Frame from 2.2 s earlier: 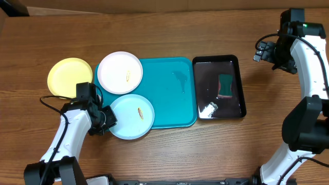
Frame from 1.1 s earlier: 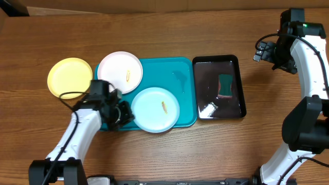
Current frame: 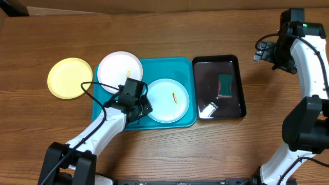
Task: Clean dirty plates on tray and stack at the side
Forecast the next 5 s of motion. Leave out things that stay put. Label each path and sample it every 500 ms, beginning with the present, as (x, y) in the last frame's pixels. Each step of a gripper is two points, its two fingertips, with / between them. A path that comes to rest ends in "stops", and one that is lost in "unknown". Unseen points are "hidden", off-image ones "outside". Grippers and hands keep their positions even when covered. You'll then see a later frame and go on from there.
light blue plate: (167, 101) (161, 97) stops
green and pink sponge: (225, 86) (225, 86) (225, 86) (225, 86) (225, 86) (225, 86) (225, 86) (225, 87) (222, 80) (220, 76) (220, 77)
left gripper: (151, 108)/(149, 110) (145, 105)/(143, 107) stops
right gripper: (256, 60)/(260, 47) (247, 63)/(252, 50) (224, 71)/(229, 60) (217, 84)/(232, 84) (218, 86)/(232, 86) (218, 87)/(232, 87) (218, 87)/(232, 87) (219, 88)/(230, 88) (216, 81)/(226, 81) (215, 77)/(225, 77) (215, 78)/(224, 78)

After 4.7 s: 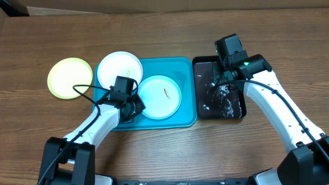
green and pink sponge: (220, 76) (220, 78) (220, 78) (201, 68) hidden hidden hidden (167, 94) (167, 83) (177, 75) (165, 86)
right gripper: (215, 77)/(225, 77) (214, 79)/(224, 79) (215, 78)/(224, 78) (197, 69)/(206, 68) (181, 75)/(189, 73) (167, 85)/(174, 82) (160, 93)/(167, 89) (163, 95)/(170, 91) (167, 86)/(169, 79) (180, 79)/(177, 71) (168, 90)/(166, 83)

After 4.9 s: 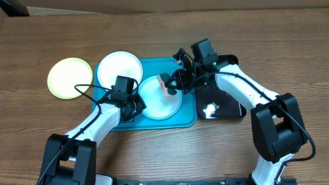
green and pink sponge: (166, 85) (161, 92) (161, 94) (160, 95) (159, 91) (156, 92) (153, 93) (165, 87) (181, 79) (200, 73) (225, 76)
right gripper: (170, 89)/(167, 81) (163, 95)/(162, 89) (163, 97)/(161, 90) (162, 98)/(160, 90) (162, 95)/(160, 87) (159, 96)/(157, 88) (156, 97)/(154, 89) (168, 91)/(166, 83) (183, 83)/(182, 75) (200, 77)/(202, 70) (220, 76)/(230, 76)

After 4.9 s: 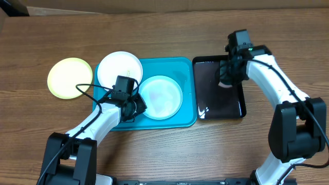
green and pink sponge: (226, 75) (222, 77) (218, 80) (216, 82) stops
right gripper: (221, 76)/(231, 76) (217, 78)/(227, 78) (213, 80)/(223, 80) (211, 82)/(221, 82) (210, 82)/(221, 82) (210, 81)/(221, 81) (208, 80)/(225, 81) (209, 62)/(212, 51) (231, 59)/(234, 47) (240, 58)/(243, 45) (240, 58)/(243, 45)

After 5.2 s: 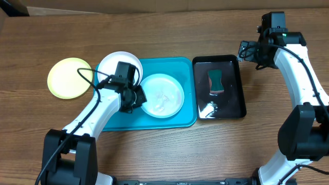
light blue plate: (162, 96) (165, 78) (185, 73) (191, 70) (203, 69) (212, 63) (221, 59) (229, 56) (231, 58) (222, 61) (196, 49)
left gripper: (145, 99)/(143, 101) (147, 81)/(144, 83) (168, 77)/(166, 79) (176, 77)/(173, 79) (186, 79)/(183, 81) (196, 75)/(194, 77) (211, 69)/(209, 71) (225, 65)/(223, 67) (230, 67)/(228, 70) (223, 69)/(221, 71) (191, 57)/(189, 60)
right gripper: (240, 58)/(243, 45) (240, 58)/(243, 45) (240, 58)/(243, 45) (240, 58)/(243, 45) (257, 51)/(263, 39) (299, 55)/(311, 45) (303, 55)/(315, 45) (305, 56)/(319, 46) stops

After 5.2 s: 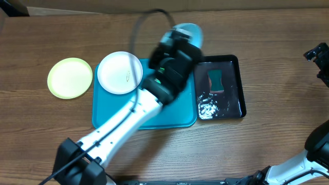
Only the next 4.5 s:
light blue plate: (181, 42) (119, 43) (103, 54) (87, 66) (70, 78) stops
pale pink plate: (120, 73) (120, 73) (120, 73) (120, 73) (120, 73) (120, 73) (120, 73) (120, 73) (121, 73) (127, 72)
left gripper: (174, 51)/(172, 54) (98, 55)/(95, 58) (86, 64)/(83, 67) (75, 73)/(71, 76) (64, 82)/(59, 84) (87, 67)/(84, 71) (102, 68)/(98, 71) (105, 73)/(101, 75) (105, 75)/(103, 77) (108, 76)/(106, 78)

